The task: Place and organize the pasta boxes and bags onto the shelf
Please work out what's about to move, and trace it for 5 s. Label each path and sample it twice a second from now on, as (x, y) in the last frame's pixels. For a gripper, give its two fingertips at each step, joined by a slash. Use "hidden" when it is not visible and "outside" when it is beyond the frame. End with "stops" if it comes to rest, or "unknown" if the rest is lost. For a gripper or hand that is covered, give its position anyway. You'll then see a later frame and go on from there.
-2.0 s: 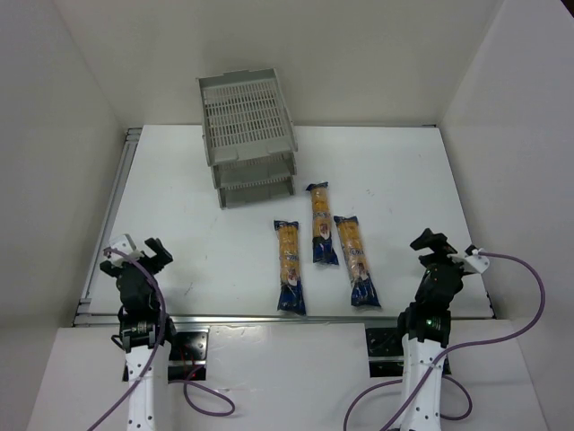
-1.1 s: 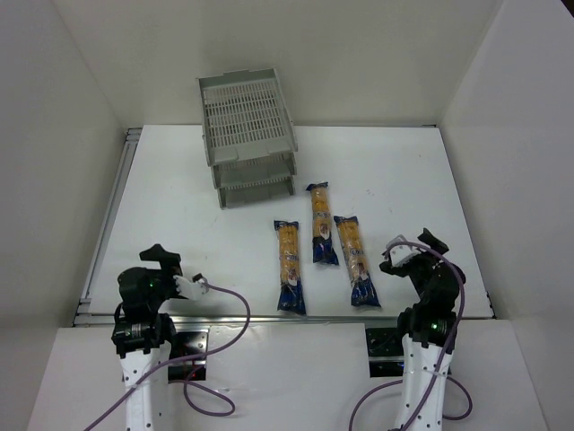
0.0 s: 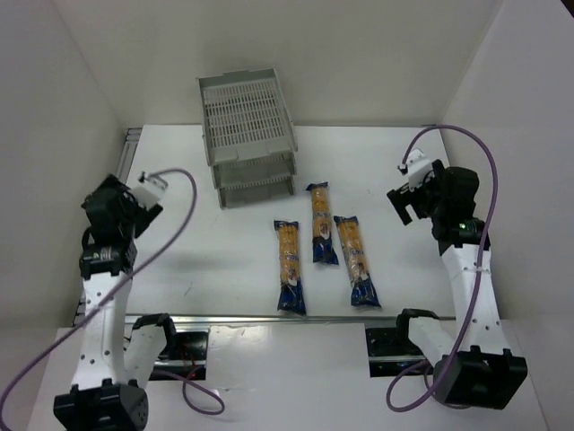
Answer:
blue and yellow spaghetti bag: (357, 261) (357, 261) (357, 261) (360, 256) (363, 234) (356, 196) (342, 144) (302, 128) (262, 111) (254, 104) (249, 115)
robot's left gripper: (101, 194)/(132, 212) (142, 216)/(173, 220) (132, 219)/(163, 217) (133, 219)/(163, 216) (133, 214)/(164, 212) (133, 213)/(164, 212) (133, 213)/(164, 212) (135, 210)/(164, 208) (133, 201)/(162, 199) (134, 205)/(163, 203) (135, 211)/(164, 208)
robot's right gripper: (398, 203)/(426, 185) (350, 228)/(374, 218) (342, 249)/(365, 238) (346, 247)/(354, 242) (352, 213)/(361, 209) (350, 199)/(357, 194) (333, 124)/(340, 118) (250, 93)/(250, 90) (249, 91)/(251, 88) (251, 79)/(256, 81) (244, 78)/(261, 76)

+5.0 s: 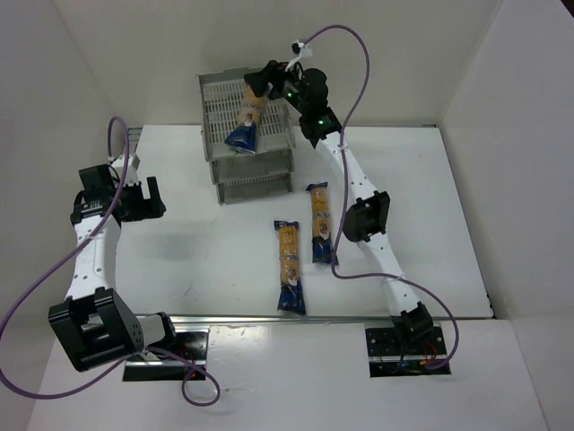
blue and yellow spaghetti bag: (322, 224) (322, 224) (322, 223) (321, 222) (320, 222) (318, 226) (301, 210) (280, 189) (267, 170) (261, 171) (256, 171)
robot's left gripper: (135, 211)/(164, 208) (135, 216)/(166, 213) (139, 218)/(170, 214) (128, 219)/(159, 212) stops
robot's right gripper: (243, 77)/(261, 74) (263, 80)/(296, 73) (318, 248)/(343, 235) (306, 234)/(331, 228) (313, 226)/(323, 224) (313, 229)/(322, 224) (293, 210)/(302, 206) (273, 189)/(283, 187) (256, 170)/(267, 170) (250, 172)/(261, 171) (243, 168)/(254, 168)

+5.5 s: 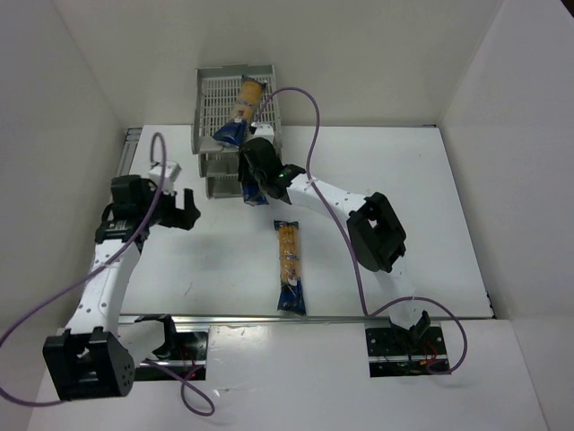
blue and yellow spaghetti bag: (251, 171) (250, 170) (250, 169) (244, 165) (237, 160) (234, 159) (235, 159) (236, 151) (237, 142) stops
robot's left gripper: (172, 205)/(199, 213) (246, 207)/(263, 229) (237, 188)/(258, 205) (230, 184)/(245, 193) (226, 176)/(244, 188) (206, 160)/(236, 175) (125, 155)/(165, 154) (107, 170)/(146, 164) (110, 172)/(149, 167) (123, 185)/(159, 180) (125, 194)/(160, 188)
robot's right gripper: (240, 169)/(252, 168) (240, 169)/(251, 168) (241, 168)/(252, 168) (231, 166)/(250, 165) (244, 170)/(261, 168) (266, 197)/(266, 197) (229, 192)/(229, 192) (232, 166)/(232, 166) (221, 196)/(239, 179) (276, 261)/(298, 246) (277, 277)/(294, 268)

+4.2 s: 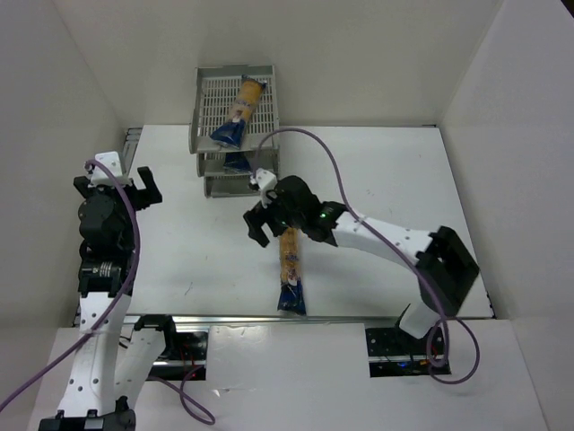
blue and yellow spaghetti bag: (289, 268) (289, 268) (280, 267) (265, 244) (251, 223) (250, 208) (250, 203) (250, 202) (250, 202) (243, 169) (241, 159)
robot's left gripper: (111, 176)/(149, 170) (123, 192)/(159, 186) (127, 198)/(162, 192) (121, 198)/(156, 190) (114, 199)/(149, 190) (113, 199)/(148, 190) (114, 199)/(149, 191) (115, 199)/(150, 191) (120, 198)/(154, 191) (118, 199)/(152, 191) (113, 199)/(148, 190)
robot's right gripper: (250, 234)/(269, 213) (281, 269)/(303, 258) (278, 275)/(287, 269) (247, 253)/(256, 246) (247, 227)/(257, 222) (249, 216)/(260, 211) (247, 197)/(258, 194) (249, 213)/(260, 205) (267, 246)/(267, 246) (246, 201)/(246, 201) (254, 205)/(254, 205)

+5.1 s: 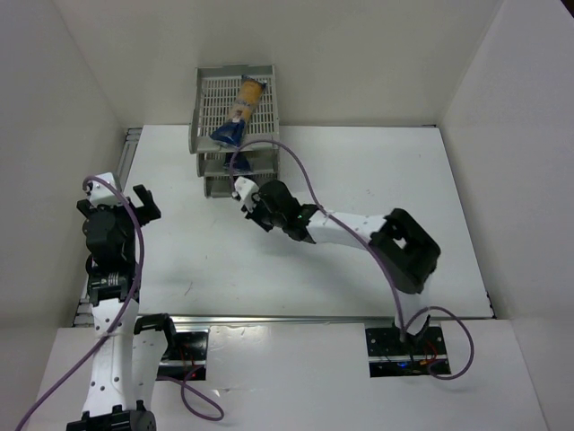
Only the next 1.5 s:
robot's left gripper: (113, 199)/(148, 190) (124, 209)/(157, 201) (138, 213)/(169, 207) (144, 212)/(175, 208)
robot's right gripper: (253, 217)/(254, 215) (339, 189)/(364, 169) (424, 207)/(461, 200) (423, 259)/(458, 249)

